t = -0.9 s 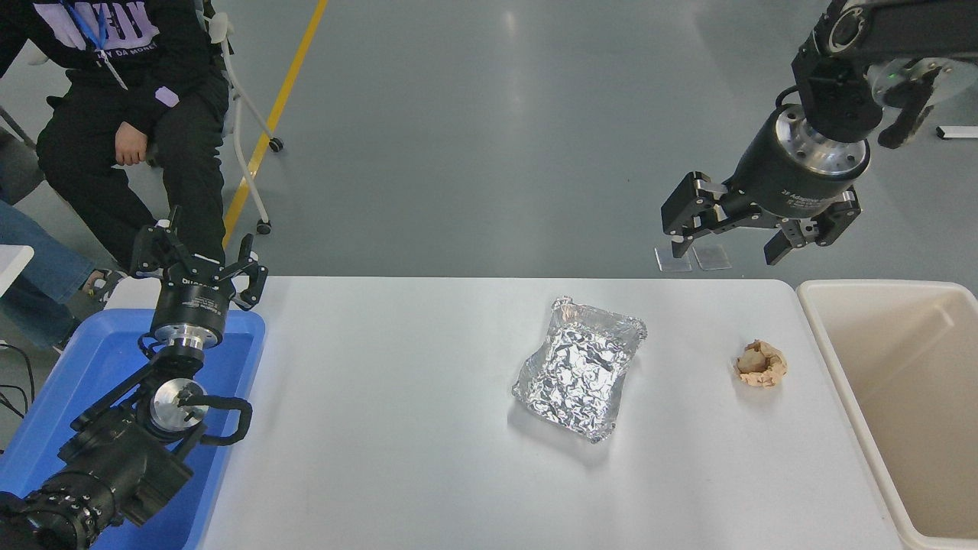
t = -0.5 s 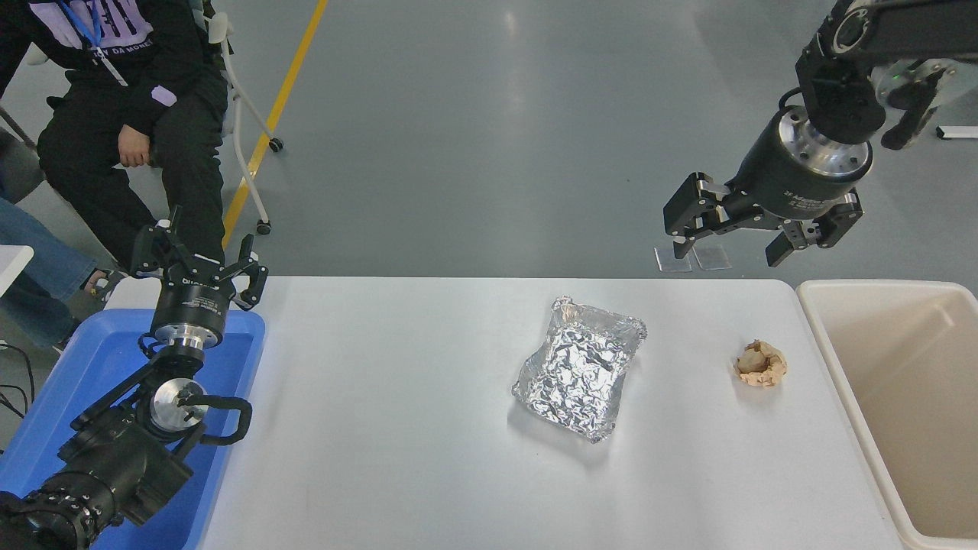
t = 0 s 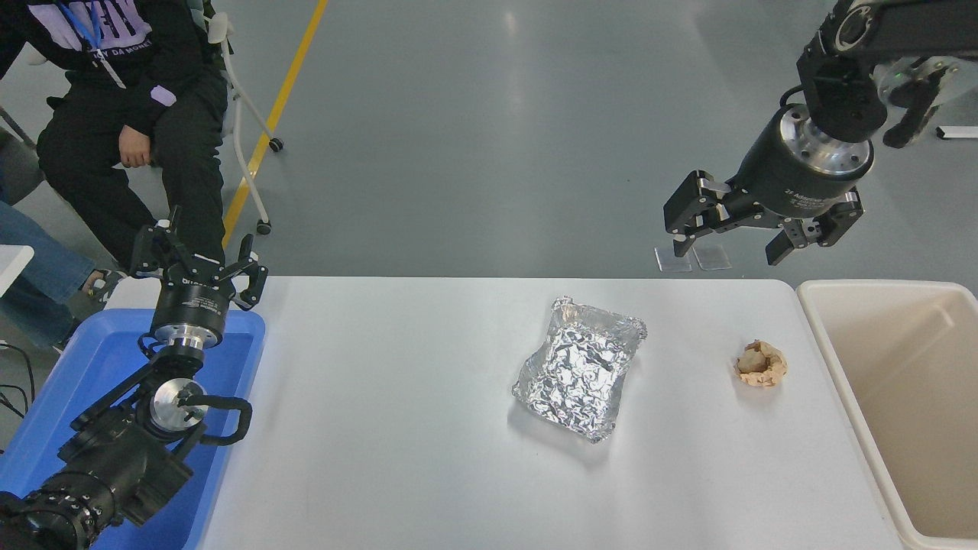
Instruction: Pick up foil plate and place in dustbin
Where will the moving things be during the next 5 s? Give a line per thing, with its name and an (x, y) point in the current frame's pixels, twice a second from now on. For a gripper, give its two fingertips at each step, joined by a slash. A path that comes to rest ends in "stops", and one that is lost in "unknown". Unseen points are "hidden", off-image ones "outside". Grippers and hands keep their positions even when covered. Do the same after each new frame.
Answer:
crumpled foil plate: (579, 370) (579, 370) (579, 370) (579, 370) (579, 370) (579, 370) (583, 371) (576, 376) (567, 384) (593, 353) (624, 286)
robot's right gripper: (689, 251)/(775, 258) (692, 253)/(777, 262) (656, 299)/(734, 309) (624, 345)/(690, 361) (604, 381)/(659, 409) (612, 374)/(653, 397) (633, 389)/(634, 389) (620, 398)/(620, 398) (609, 399)/(609, 399) (653, 375)/(653, 375) (684, 290)/(684, 290)

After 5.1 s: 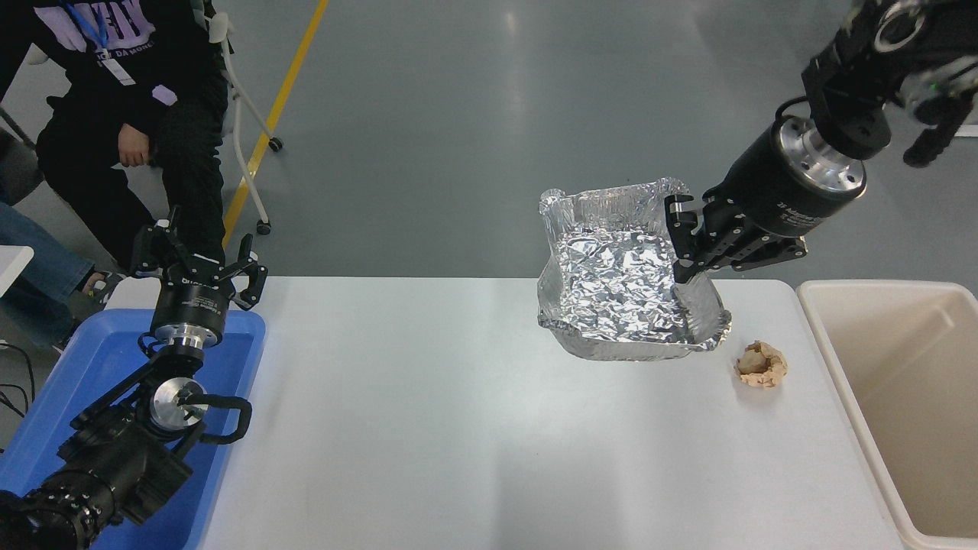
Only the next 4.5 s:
crumpled foil plate: (628, 273) (669, 234) (841, 219) (918, 275) (951, 332) (960, 360) (957, 377) hidden hidden hidden
robot's right gripper: (689, 276)/(689, 276) (728, 241)/(728, 241) (906, 238)/(906, 238) outside outside outside outside outside (935, 297)/outside (790, 294)/(865, 317)

